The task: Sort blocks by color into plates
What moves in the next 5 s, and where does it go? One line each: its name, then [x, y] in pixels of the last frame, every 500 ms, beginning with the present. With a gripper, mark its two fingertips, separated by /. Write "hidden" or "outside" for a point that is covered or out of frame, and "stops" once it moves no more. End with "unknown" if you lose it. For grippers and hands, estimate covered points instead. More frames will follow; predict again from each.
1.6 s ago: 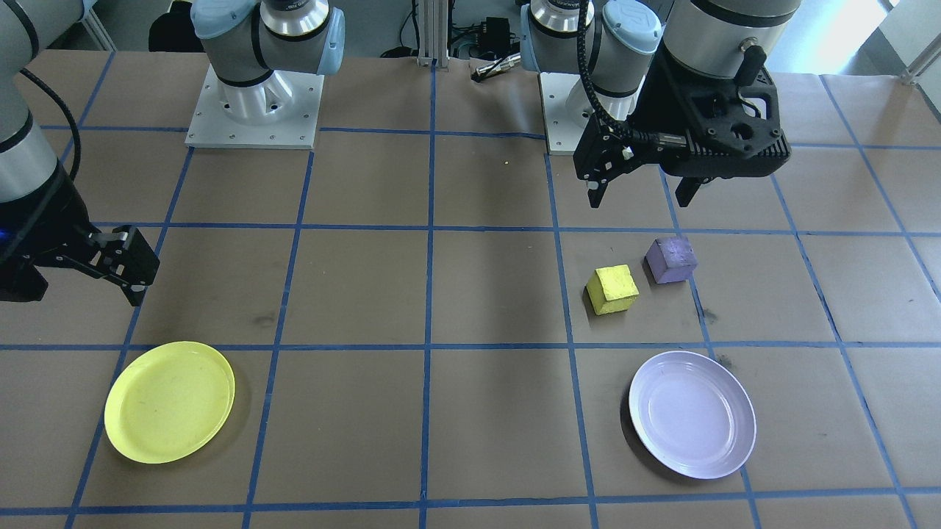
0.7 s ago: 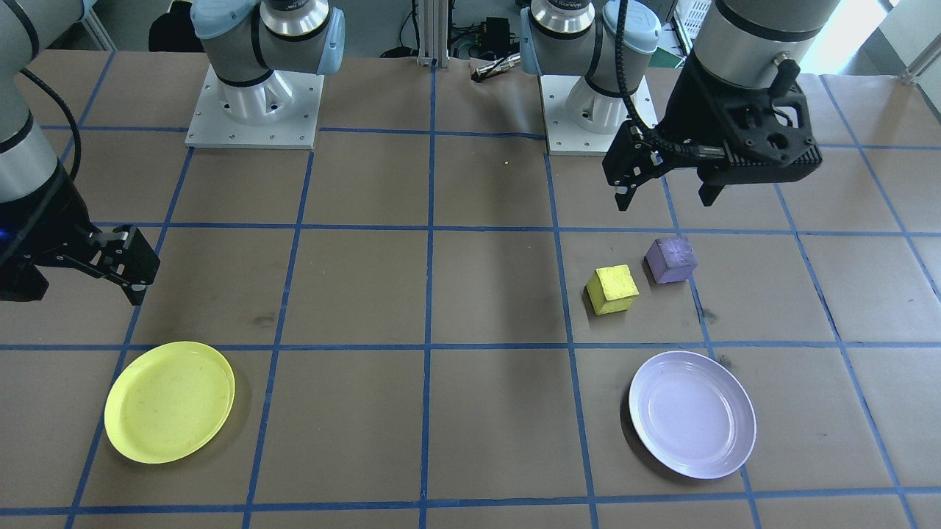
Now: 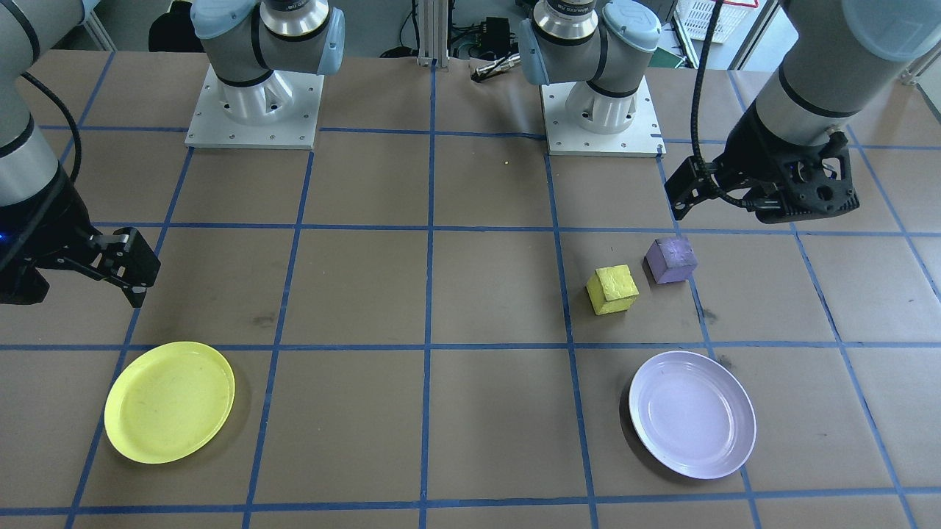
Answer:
robot's left gripper: [747, 205]/[680, 213] [770, 203]/[709, 213] [791, 198]/[734, 212] [786, 197]/[731, 213] [778, 198]/[725, 213] stops

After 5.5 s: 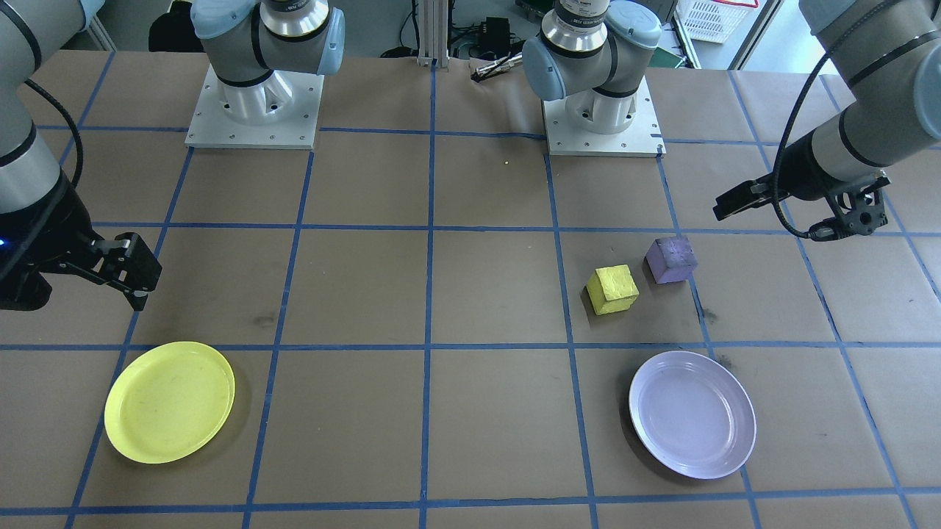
robot's left gripper: [772, 199]/[721, 214] [773, 198]/[722, 214] [773, 198]/[722, 214] [772, 199]/[722, 214] [772, 199]/[722, 215] [772, 204]/[722, 219] [758, 221]/[712, 239] [730, 233]/[688, 250] [719, 238]/[677, 255] [706, 246]/[663, 259] [701, 250]/[661, 260]

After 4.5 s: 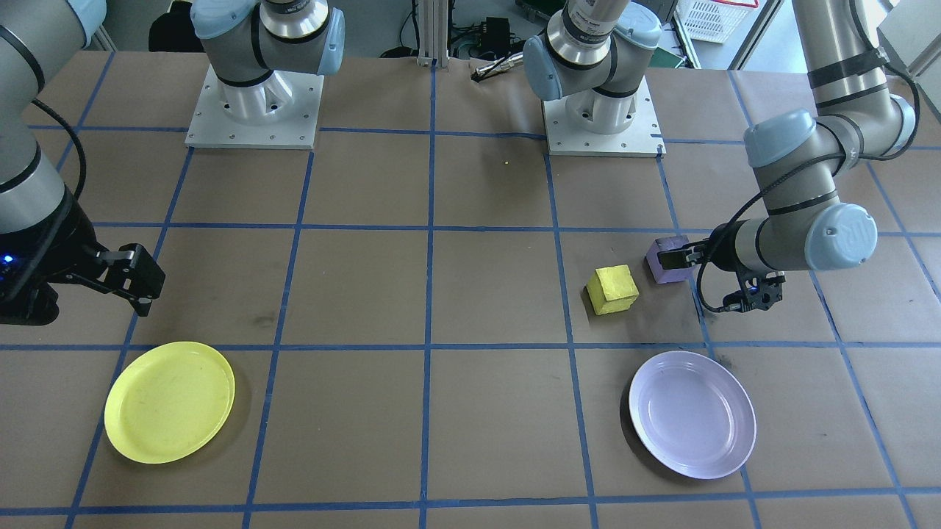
purple block: [670, 260] [669, 260] [668, 260] [671, 254] [676, 246] [691, 246] [719, 272] [716, 315] [713, 359] [713, 392] [714, 415]
robot's left gripper: [706, 246]/[663, 259] [702, 249]/[661, 260] [687, 254]/[664, 260] [682, 256]/[668, 259] [681, 250]/[675, 252] [705, 236]/[696, 238] [746, 263]/[737, 265] [754, 323]/[744, 325] [735, 364]/[723, 365] [738, 385]/[708, 386] [762, 410]/[705, 412]

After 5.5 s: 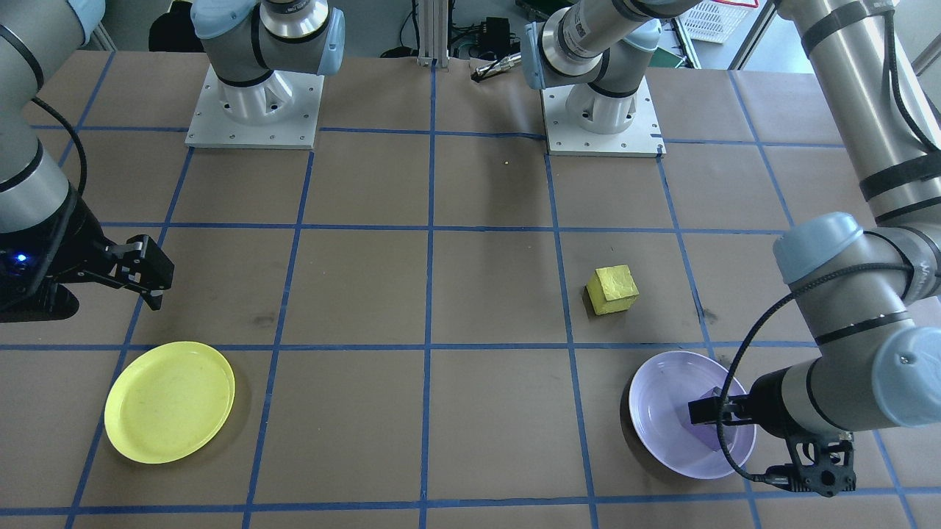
yellow block: [612, 289] [612, 289] [612, 289] [612, 289] [612, 289] [612, 289] [615, 289] [620, 288] [577, 283] [523, 275] [479, 265]
robot's left gripper: [757, 417]/[698, 418] [735, 401]/[669, 400] [691, 342]/[635, 346] [662, 302]/[614, 315] [642, 284]/[596, 298] [614, 284]/[603, 287] [615, 282]/[604, 284] [624, 275]/[613, 277] [608, 281]/[598, 282] [522, 262]/[514, 262] [439, 247]/[429, 245]
robot's right gripper: [156, 303]/[69, 307] [156, 304]/[68, 309] [156, 305]/[68, 309] [155, 304]/[67, 308] [156, 305]/[68, 309] [156, 305]/[69, 309] [155, 305]/[67, 310] [155, 305]/[67, 311] [154, 305]/[66, 311] [153, 305]/[64, 311] [126, 308]/[38, 311]

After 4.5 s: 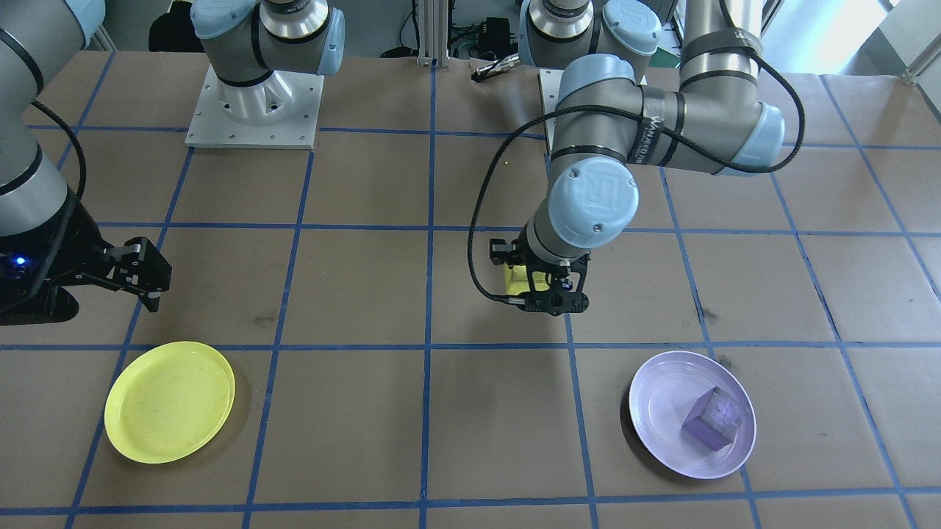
yellow block: [526, 276] [482, 265] [438, 255] [395, 244] [382, 264] [373, 287] [365, 310] stops
robot's left gripper: [530, 264]/[522, 264] [443, 247]/[433, 246] [410, 243]/[404, 242] [399, 244]/[389, 242] [390, 264]/[376, 261] [399, 289]/[347, 281] [388, 303]/[334, 294] [406, 293]/[351, 282] [481, 279]/[420, 271] [557, 260]/[488, 260] [604, 243]/[532, 245]
robot's right gripper: [153, 305]/[65, 311] [127, 308]/[39, 311] [121, 310]/[33, 313] [119, 310]/[31, 312] [118, 311]/[29, 313] [123, 304]/[35, 306] [125, 304]/[39, 307] [140, 302]/[56, 304] [208, 297]/[133, 294] [309, 278]/[243, 271] [379, 290]/[318, 287]

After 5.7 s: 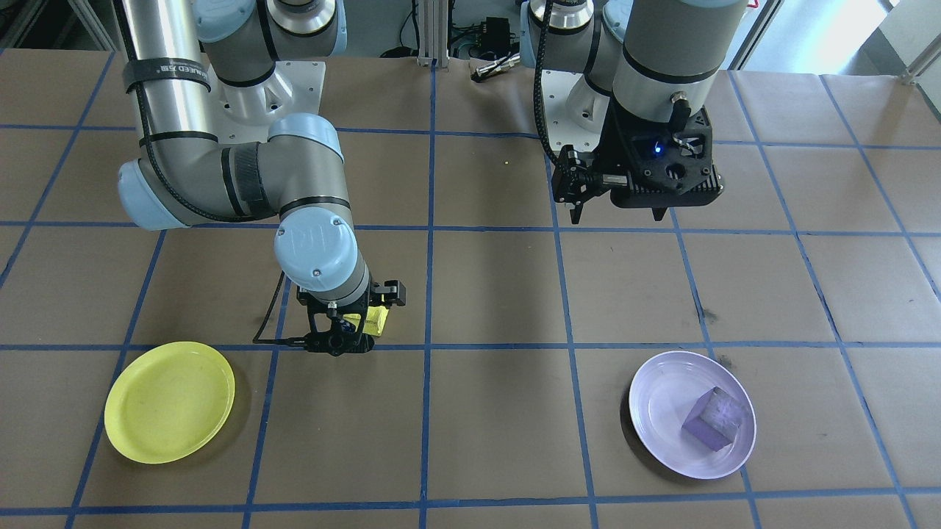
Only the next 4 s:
yellow block: [365, 310] [364, 310] [353, 315] [292, 340] [195, 377] [150, 401] [149, 413] stops
robot's left gripper: [654, 213]/[578, 216] [663, 191]/[585, 195] [662, 192]/[584, 195] [666, 186]/[587, 190] stops
robot's right gripper: [388, 303]/[333, 303] [365, 308]/[363, 308] [363, 310]/[363, 310] [291, 328]/[291, 328] [177, 365]/[177, 365] [162, 402]/[137, 403] [180, 402]/[114, 404] [160, 370]/[87, 371] [137, 255]/[53, 254]

